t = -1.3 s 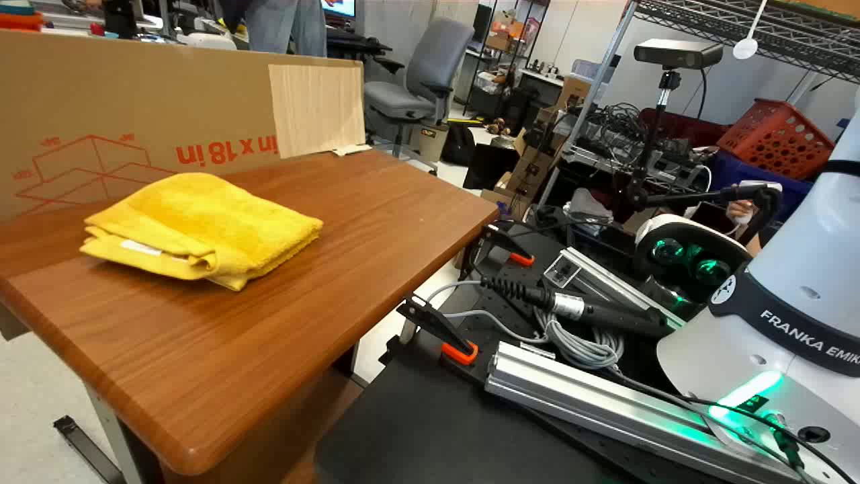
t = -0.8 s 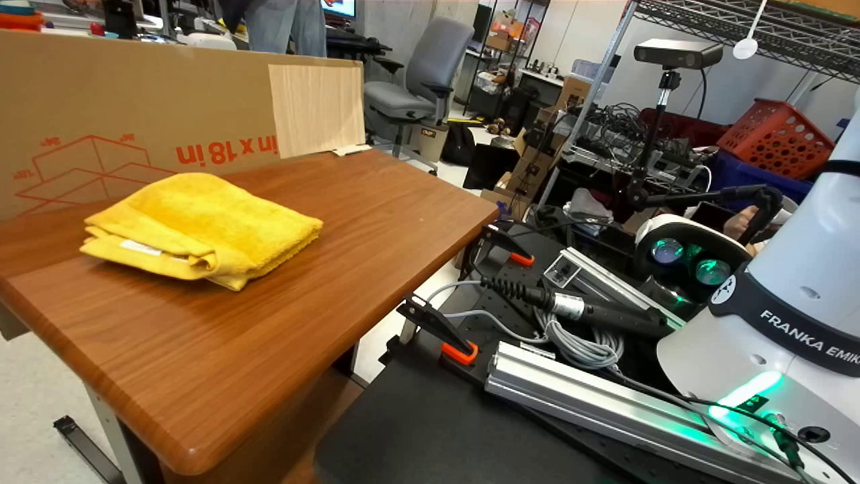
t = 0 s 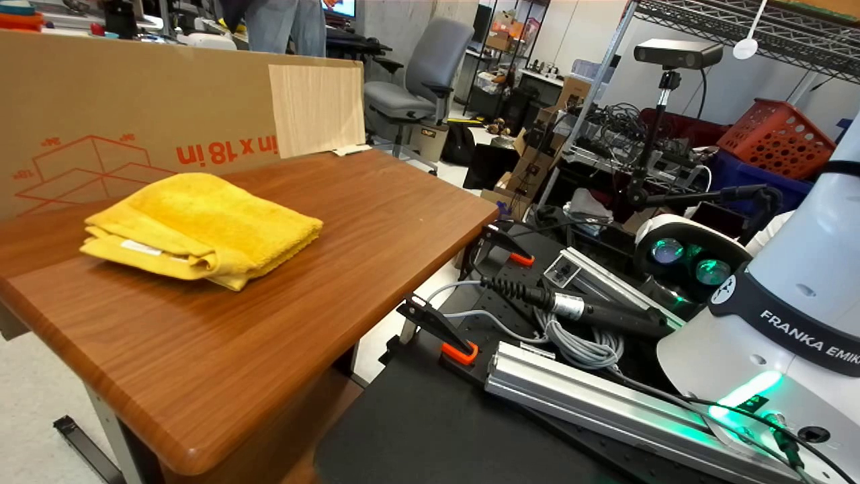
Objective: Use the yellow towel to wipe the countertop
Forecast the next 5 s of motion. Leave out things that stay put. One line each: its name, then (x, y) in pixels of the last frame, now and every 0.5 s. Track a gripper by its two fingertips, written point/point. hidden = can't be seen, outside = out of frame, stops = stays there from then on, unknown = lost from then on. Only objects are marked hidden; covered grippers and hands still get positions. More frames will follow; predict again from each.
folded yellow towel: (202, 230) (202, 230) (202, 230) (206, 227) (214, 222) (223, 216) (272, 192) (318, 179) (313, 179) (360, 178) (402, 178)
gripper: outside (380, 58)/(288, 8) (343, 132)/(260, 107) (318, 181)/(239, 164) (281, 206)/(206, 189) (285, 217)/(222, 201) (328, 191)/(281, 173) (359, 183)/(318, 166) (349, 187)/(306, 168) (384, 201)/(346, 185) (437, 196)/(404, 181)

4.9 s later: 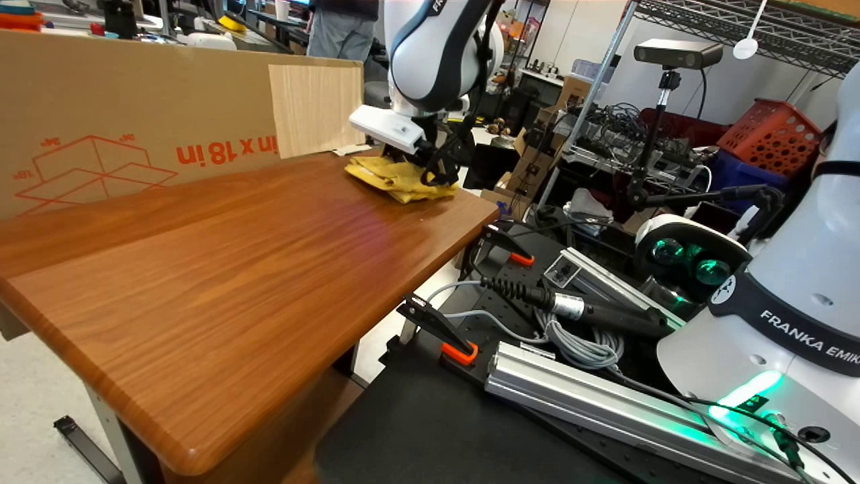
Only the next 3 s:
folded yellow towel: (400, 177) (392, 191) (335, 227) (266, 236) (243, 208) (324, 185) (361, 188)
gripper: (433, 196)/(401, 180) (432, 203)/(392, 190) (392, 227)/(339, 217) (313, 266)/(240, 255) (308, 218)/(255, 195) (373, 201)/(333, 180) (407, 205)/(368, 186)

